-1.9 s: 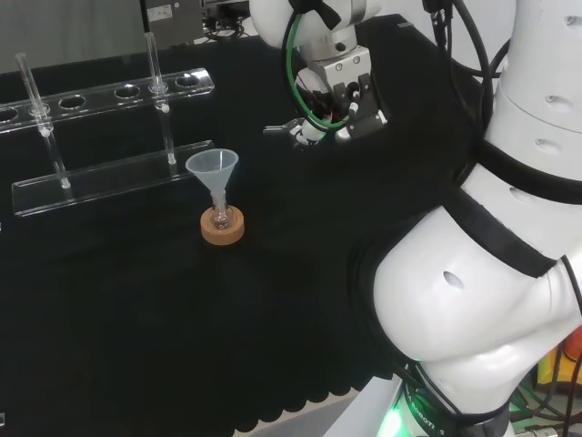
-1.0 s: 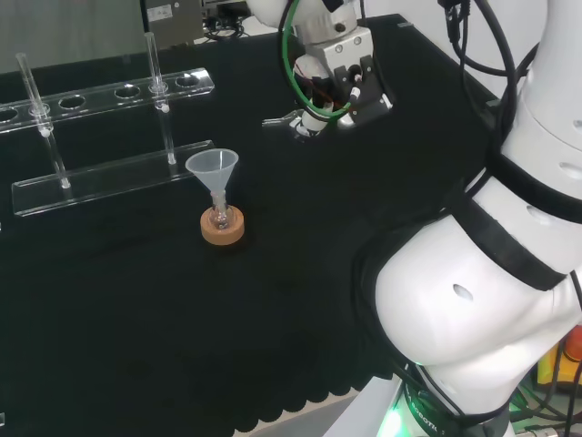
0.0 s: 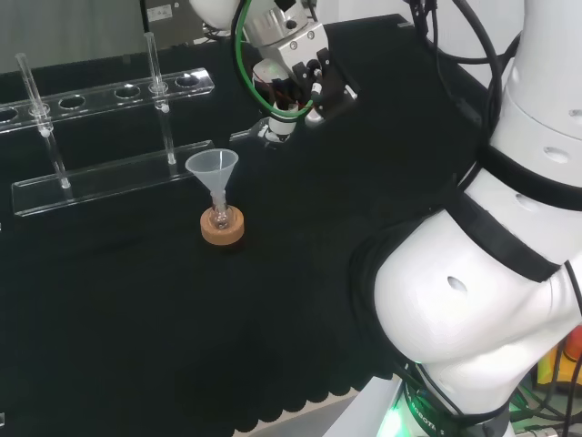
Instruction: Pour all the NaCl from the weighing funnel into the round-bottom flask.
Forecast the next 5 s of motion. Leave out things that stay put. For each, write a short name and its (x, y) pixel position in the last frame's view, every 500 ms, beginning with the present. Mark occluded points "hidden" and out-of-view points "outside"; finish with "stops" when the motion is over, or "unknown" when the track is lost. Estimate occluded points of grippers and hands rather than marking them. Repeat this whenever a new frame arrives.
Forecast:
glass weighing funnel: (256, 131) (256, 137) (249, 136) (245, 138) stops
robot's hand: (279, 139) (281, 142) (272, 141) (268, 142) (265, 141) (266, 139) (264, 135) (267, 132) stops

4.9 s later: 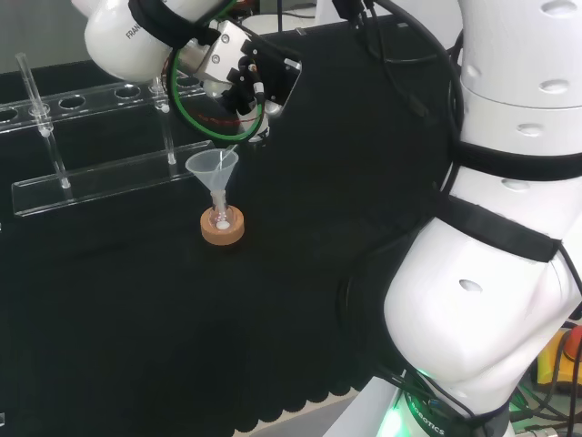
robot's hand: (264, 130) (264, 128) (261, 126) (256, 126) (255, 124) (252, 121) (251, 116) (244, 114) (241, 116) (239, 109) (237, 108)

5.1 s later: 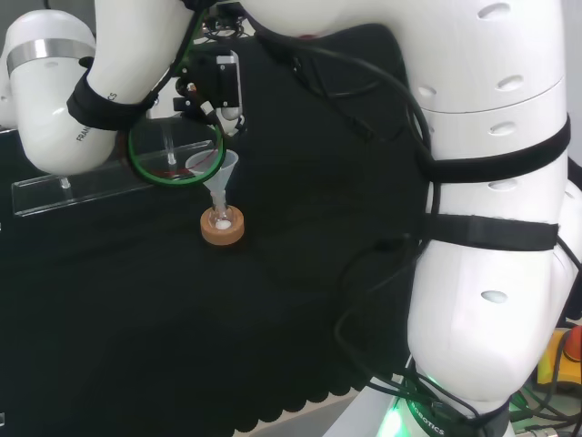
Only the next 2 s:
glass weighing funnel: (229, 138) (230, 137) (232, 127) (235, 119) (240, 110)
robot's hand: (238, 108) (241, 110) (244, 106) (251, 104) (263, 104)

